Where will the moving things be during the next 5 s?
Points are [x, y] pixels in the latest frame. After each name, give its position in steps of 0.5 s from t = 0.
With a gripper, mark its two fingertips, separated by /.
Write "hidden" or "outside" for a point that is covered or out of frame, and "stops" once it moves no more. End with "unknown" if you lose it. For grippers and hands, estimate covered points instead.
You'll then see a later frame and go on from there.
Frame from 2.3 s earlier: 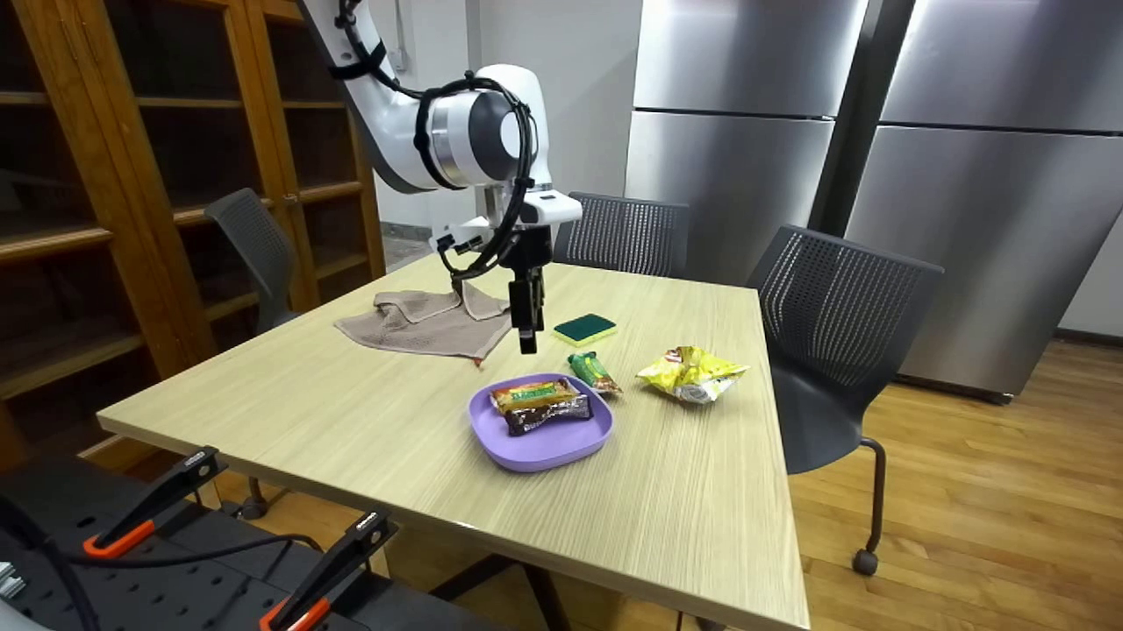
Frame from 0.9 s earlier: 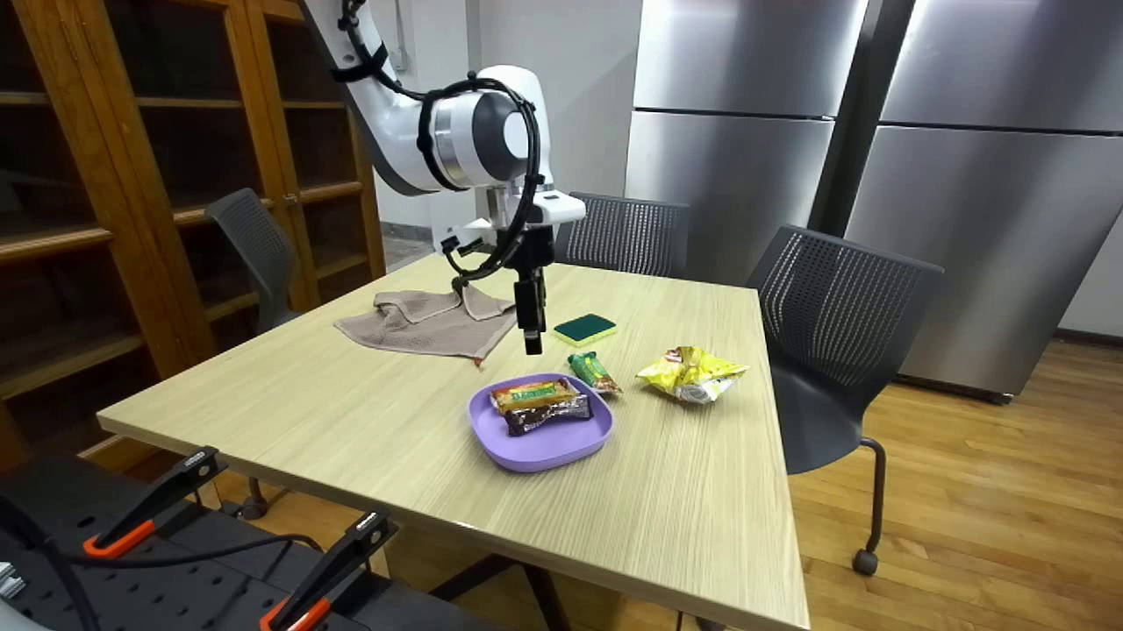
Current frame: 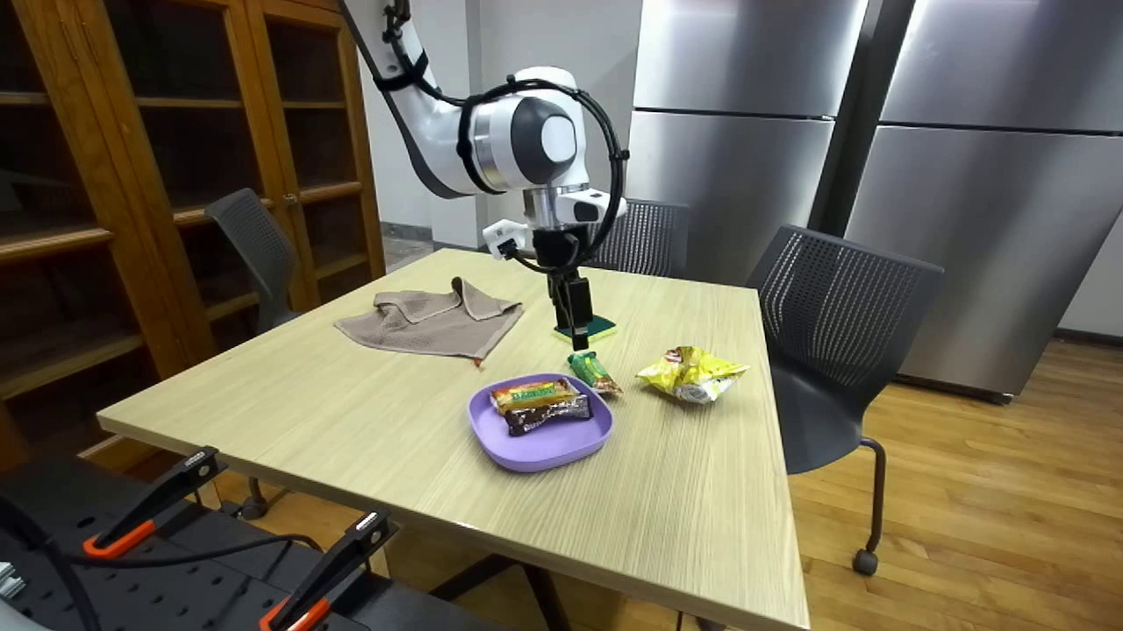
gripper: [582, 350]/[564, 331] [595, 354]/[565, 338] [603, 358]/[566, 344] [606, 365]/[564, 350] [610, 368]/[564, 355] [608, 372]/[562, 361] [611, 371]/[564, 362] stops

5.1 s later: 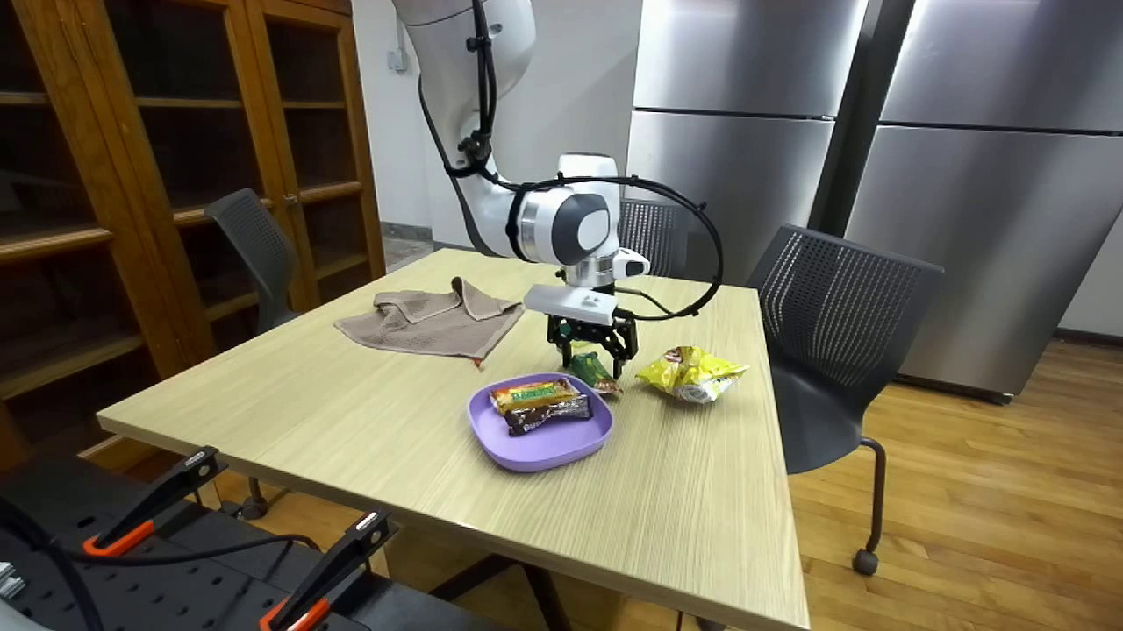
green snack bar: [593, 372] [591, 368] [590, 364] [594, 362] [601, 355] [603, 348] [596, 346] [587, 353] [581, 365] [574, 382] [564, 401]
gripper: [616, 378]/[569, 369] [607, 380]/[571, 373] [602, 377]/[580, 373] [607, 371]/[586, 367] [617, 363]/[596, 359] [623, 354]/[602, 350] [617, 353]/[597, 348] [607, 360]/[589, 354] [602, 371]/[583, 363] [595, 386]/[576, 377] [584, 407]/[566, 396]

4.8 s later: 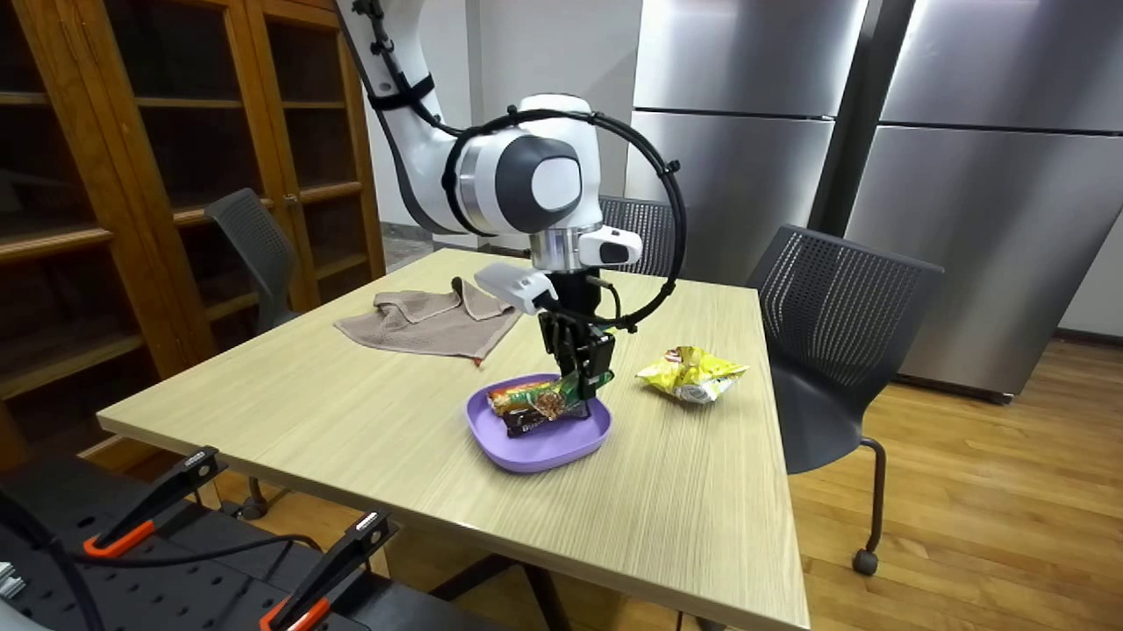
green snack bar: [568, 394] [558, 411] [552, 417] [551, 421] [550, 431] stops
gripper: [588, 398]/[570, 388] [577, 417]/[561, 405] [569, 423]/[554, 410] [568, 428]/[554, 416] [572, 431]/[552, 413] [581, 427]/[551, 401] [583, 407]/[552, 382] [574, 379]/[545, 357] [546, 354]/[520, 333] [517, 339]/[493, 318] [491, 339]/[468, 316]

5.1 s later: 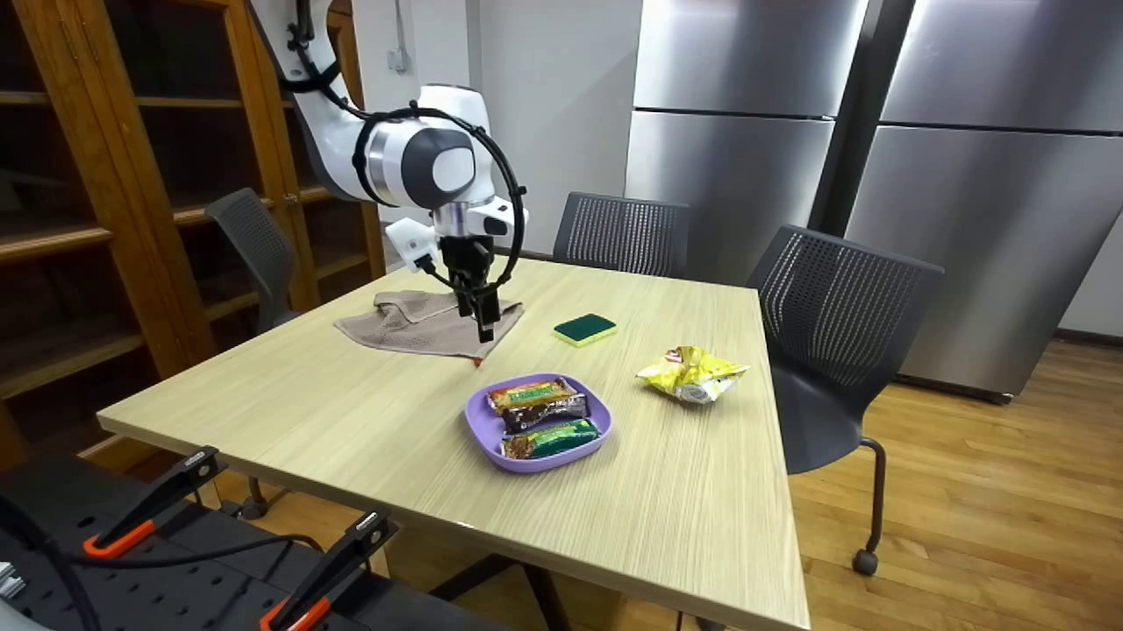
gripper: [487, 341]/[465, 318] [488, 347]/[466, 324] [486, 350]/[463, 328] [490, 355]/[466, 333] [491, 357]/[467, 336] [492, 358]/[468, 337] [492, 359]/[469, 338] [492, 360]/[469, 340] [491, 364]/[470, 346] [489, 356]/[482, 350] [487, 352]/[486, 351]

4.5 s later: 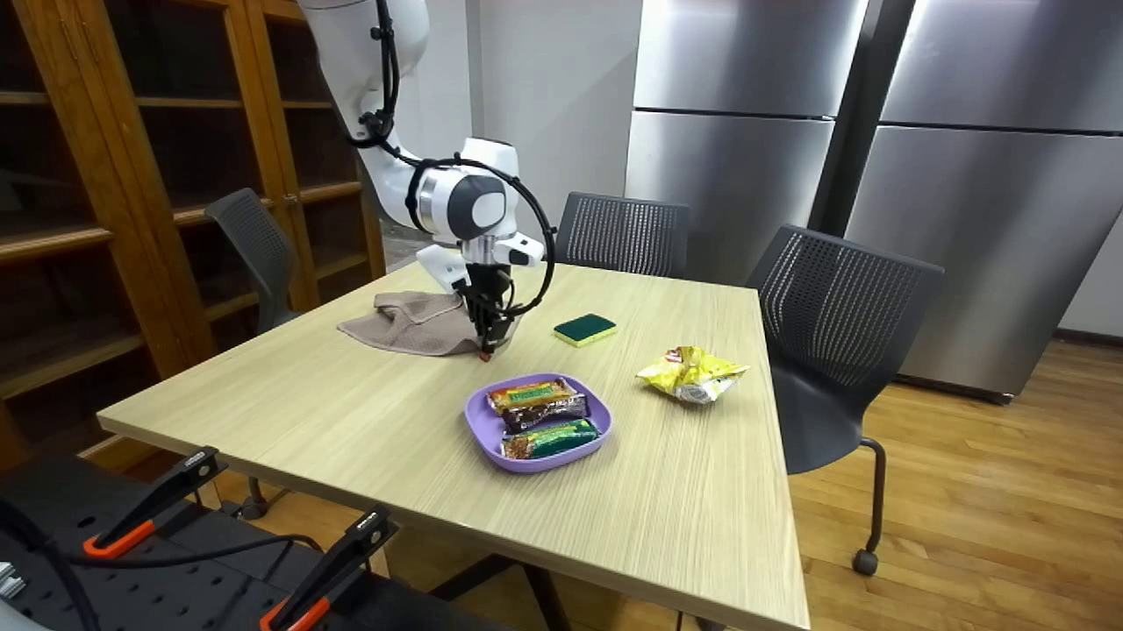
grey-brown towel: [433, 323] [434, 323] [436, 323] [442, 326] [448, 332] [453, 339] [457, 345] [467, 352] [481, 360] [492, 367] [499, 375]
gripper: [489, 356]/[483, 350] [487, 351]/[486, 350] [491, 342]/[489, 341] [498, 337]/[496, 336] [504, 339]/[502, 338] [501, 347]/[499, 346] [505, 352]/[504, 351] [534, 359]/[532, 357] [555, 361]/[553, 360] [567, 365]/[565, 363] [574, 380]/[572, 378]

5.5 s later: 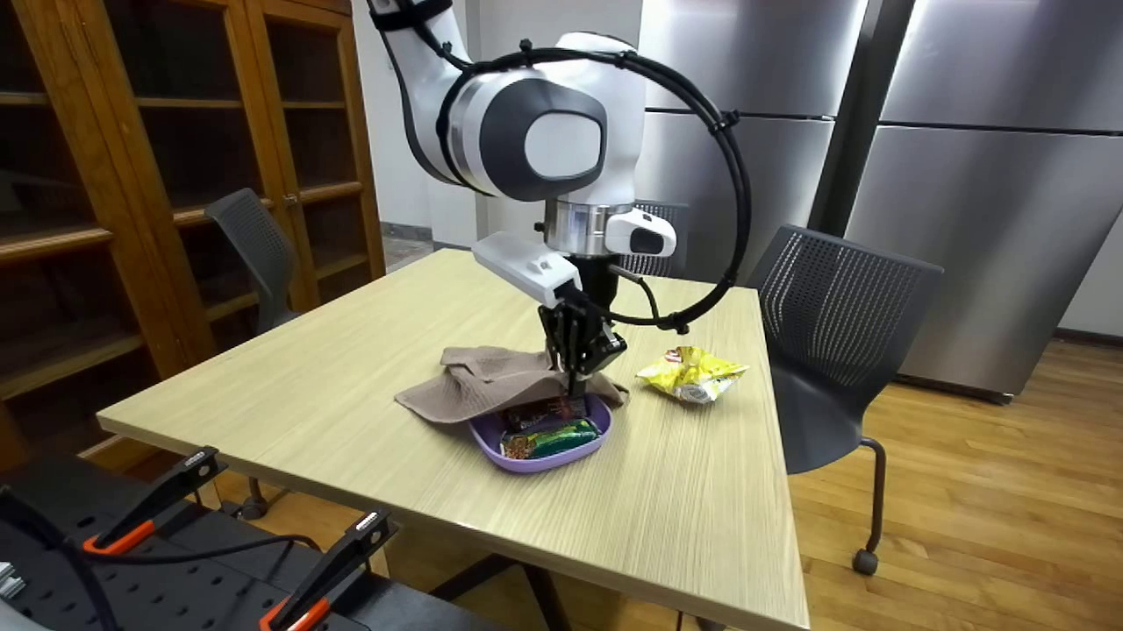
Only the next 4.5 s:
grey-brown towel: [505, 382] [514, 397] [523, 411] [531, 425] stops
gripper: [576, 395]/[573, 393] [582, 421]/[579, 419] [583, 433]/[572, 426] [599, 431]/[555, 408] [605, 407]/[551, 380] [584, 375]/[537, 348] [552, 368]/[511, 340] [522, 375]/[487, 346] [515, 386]/[484, 354] [513, 391]/[485, 359]

